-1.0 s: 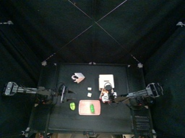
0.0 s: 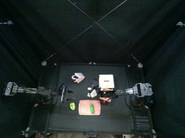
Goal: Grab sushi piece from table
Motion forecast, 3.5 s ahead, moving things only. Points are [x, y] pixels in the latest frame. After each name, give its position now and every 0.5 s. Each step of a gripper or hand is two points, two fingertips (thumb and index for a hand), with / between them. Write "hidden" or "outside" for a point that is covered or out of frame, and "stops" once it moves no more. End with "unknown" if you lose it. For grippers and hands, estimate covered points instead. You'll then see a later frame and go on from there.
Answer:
right robot hand: [98, 89]/[91, 92] [97, 87]/[89, 91] [96, 87]/[88, 89] [95, 86]/[87, 89] [94, 85]/[87, 88] [93, 86]/[88, 88] stops
robot's right gripper: [88, 91]/[93, 88] [87, 90]/[92, 87] [87, 90]/[91, 87] [86, 89]/[91, 86] [86, 87]/[91, 85] [87, 90]/[91, 86] stops

